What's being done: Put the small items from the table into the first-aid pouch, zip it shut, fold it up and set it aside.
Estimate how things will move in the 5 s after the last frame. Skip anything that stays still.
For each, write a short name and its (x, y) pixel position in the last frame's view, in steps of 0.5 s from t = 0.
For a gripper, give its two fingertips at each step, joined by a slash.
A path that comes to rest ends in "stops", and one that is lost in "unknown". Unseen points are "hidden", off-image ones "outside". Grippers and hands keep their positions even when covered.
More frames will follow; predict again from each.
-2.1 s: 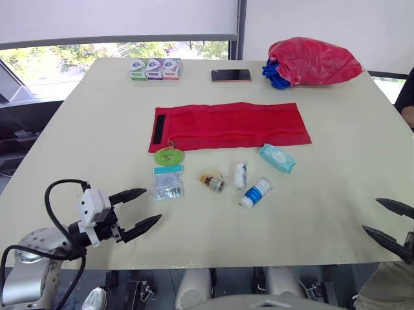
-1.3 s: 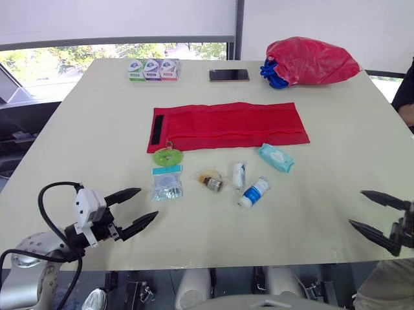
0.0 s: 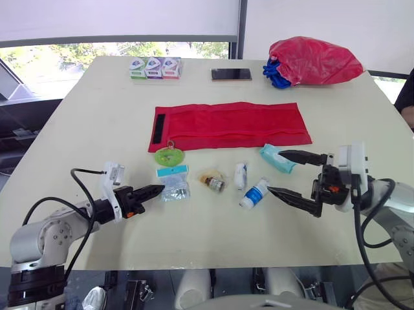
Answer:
clear packet with teal header: (173, 183) (191, 149) (220, 145) (242, 143) (244, 144) (247, 146) (250, 147) (249, 151) stops
left gripper: (163, 186)/(165, 187) (180, 153)/(182, 154) (207, 148)/(209, 150) (229, 145)/(230, 146) (226, 148)/(227, 150) (202, 140)/(210, 145) (172, 125)/(188, 136) (166, 114)/(179, 134) (168, 112)/(183, 135) (167, 114)/(185, 135) (168, 118)/(190, 142)
right gripper: (278, 153)/(267, 187) (269, 151)/(257, 176) (249, 148)/(244, 160) (234, 146)/(235, 148) (239, 149)/(240, 151) (242, 151)/(243, 153) (245, 153)/(245, 155) (245, 157)/(245, 159) stops

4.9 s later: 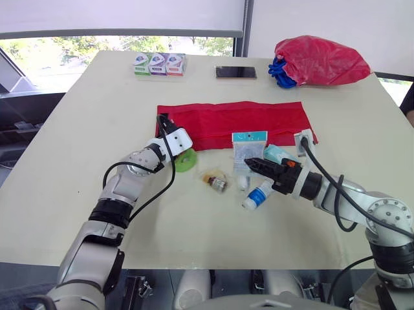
left gripper: (167, 118)/(189, 141) (171, 119)/(195, 145) (178, 121)/(199, 148) (183, 123)/(201, 149) (182, 123)/(198, 143) (181, 123)/(195, 138) (185, 122)/(195, 133) (186, 122)/(196, 130) (187, 122)/(197, 128) (186, 121)/(197, 127) (177, 121)/(187, 125)

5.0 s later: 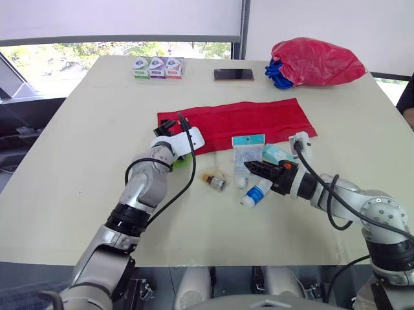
red first-aid pouch: (235, 127) (232, 127) (232, 126) (250, 126) (268, 126) (268, 126) (264, 126) (260, 126) stops
clear packet with teal header: (248, 156) (248, 156) (248, 156) (244, 156) (241, 156) (237, 154) (233, 151) (229, 148) (228, 146) stops
left gripper: (177, 121)/(187, 125) (171, 123)/(180, 125) (173, 126)/(178, 128) (194, 132)/(198, 133) (216, 137)/(218, 139) (220, 138)/(222, 140) (219, 138)/(221, 140) (219, 138)/(221, 140) (219, 139)/(221, 141) (221, 141)/(222, 142) (222, 142)/(223, 144)
right gripper: (244, 162)/(245, 164) (243, 161)/(244, 163) (243, 161)/(244, 163) (240, 161)/(241, 163) (237, 160)/(237, 162) (233, 156)/(234, 158) (229, 150)/(230, 152) (225, 144)/(226, 146) stops

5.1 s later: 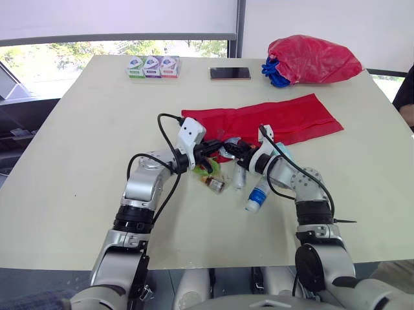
red first-aid pouch: (260, 127) (262, 127) (263, 127) (264, 129) (265, 129) (265, 129) (263, 129) (263, 129) (252, 131) (226, 133) (218, 132)
clear packet with teal header: (228, 143) (228, 140) (227, 137) (225, 137) (225, 138) (226, 138) (223, 135) (220, 133) (206, 135) (176, 136) (165, 133)
left gripper: (222, 142)/(223, 144) (226, 143)/(227, 145) (230, 144)/(231, 146) (229, 145)/(230, 147) (228, 144)/(229, 146) (228, 143)/(229, 145) (227, 144)/(228, 146) (225, 145)/(226, 147) (206, 147)/(207, 149) (167, 140)/(174, 148) (171, 127)/(184, 146)
right gripper: (223, 144)/(224, 146) (225, 143)/(226, 145) (227, 141)/(228, 143) (227, 142)/(228, 144) (226, 146)/(226, 149) (227, 151)/(227, 153) (227, 145)/(228, 147) (224, 143)/(225, 145) (246, 144)/(247, 146) (289, 140)/(282, 154) (309, 136)/(290, 164)

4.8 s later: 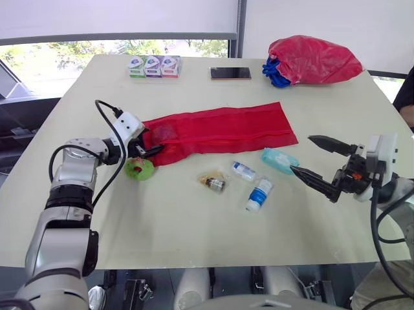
red first-aid pouch: (216, 132) (220, 132) (220, 133) (221, 136) (229, 145) (232, 146) (230, 144) (230, 144) (231, 144) (235, 146) (237, 146)
clear packet with teal header: (164, 134) (166, 131) (166, 131) (168, 131) (174, 136) (177, 136) (176, 134) (176, 133) (177, 133) (180, 135) (182, 135)
wrapped white bandage roll: (244, 171) (248, 171) (248, 171) (248, 172) (250, 177) stops
teal wipes pack: (280, 161) (284, 162) (284, 162) (284, 163) (287, 170) (288, 174) stops
left gripper: (149, 129)/(164, 146) (203, 123)/(213, 146) (209, 132)/(214, 143) (214, 141)/(216, 143) (222, 150)/(223, 151) (225, 146)/(226, 148) (224, 143)/(225, 145) (223, 144)/(224, 146) (224, 145)/(226, 147) (229, 147)/(230, 148) (231, 147)/(232, 149)
right gripper: (308, 137)/(290, 166) (310, 136)/(290, 161) (312, 139)/(292, 164) (313, 142)/(292, 167) (312, 145)/(292, 171) (319, 152)/(301, 180) (330, 160)/(317, 192) (338, 160)/(335, 197) (326, 162)/(333, 200) (286, 175)/(299, 207) (269, 188)/(278, 204)

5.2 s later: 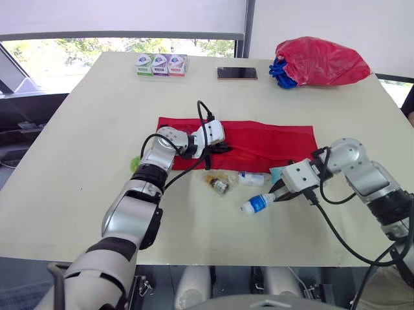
white bottle with blue label: (259, 203) (256, 189) (254, 174) (252, 165) (250, 163) (248, 162) (246, 159) (239, 154) (235, 152) (235, 147) (235, 144)
left gripper: (231, 147)/(232, 149) (232, 145)/(233, 146) (233, 142)/(234, 144) (234, 141)/(235, 142) (234, 142)/(235, 143) (234, 143)/(235, 144) (233, 143)/(235, 144) (232, 139)/(233, 141) (232, 137)/(233, 139) (236, 140)/(237, 142) (239, 141)/(240, 143)
right gripper: (268, 193)/(273, 201) (267, 184)/(269, 190) (266, 175)/(266, 179) (264, 169)/(262, 171) (262, 167)/(260, 169) (259, 165)/(257, 168) (256, 163)/(254, 165) (246, 159)/(244, 162) (240, 157)/(237, 160) (238, 152)/(236, 155) (237, 149)/(235, 151)

